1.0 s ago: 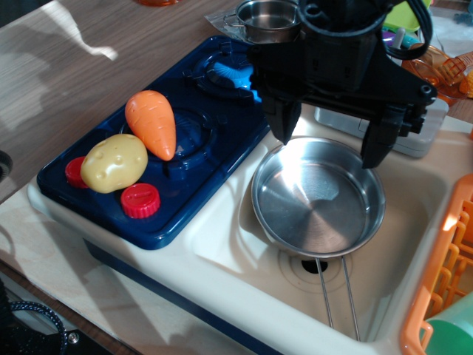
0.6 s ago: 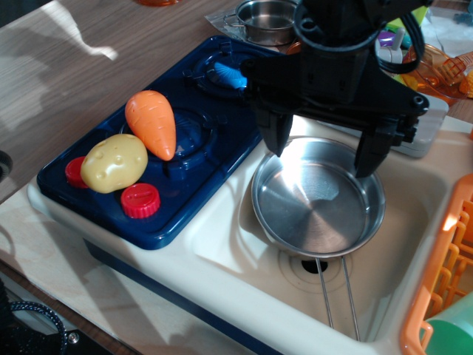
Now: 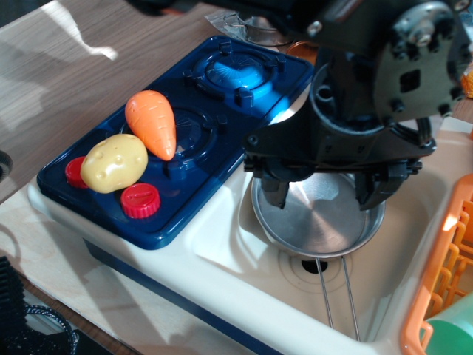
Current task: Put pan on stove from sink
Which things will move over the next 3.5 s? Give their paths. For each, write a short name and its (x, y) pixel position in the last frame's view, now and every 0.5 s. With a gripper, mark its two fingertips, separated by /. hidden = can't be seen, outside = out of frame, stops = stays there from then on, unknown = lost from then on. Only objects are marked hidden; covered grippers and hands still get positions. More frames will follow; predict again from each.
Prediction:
steel pan with wire handle: (319, 203) (319, 203) (319, 203) (319, 203) (322, 191) (316, 158) (262, 96) (247, 44)
black robot gripper: (281, 208)/(363, 209) (253, 240)/(329, 227) (250, 249)/(316, 232) (259, 252)/(300, 237) (264, 229)/(285, 219) (250, 180)/(271, 171) (183, 106)/(202, 101) (174, 50)/(194, 44)

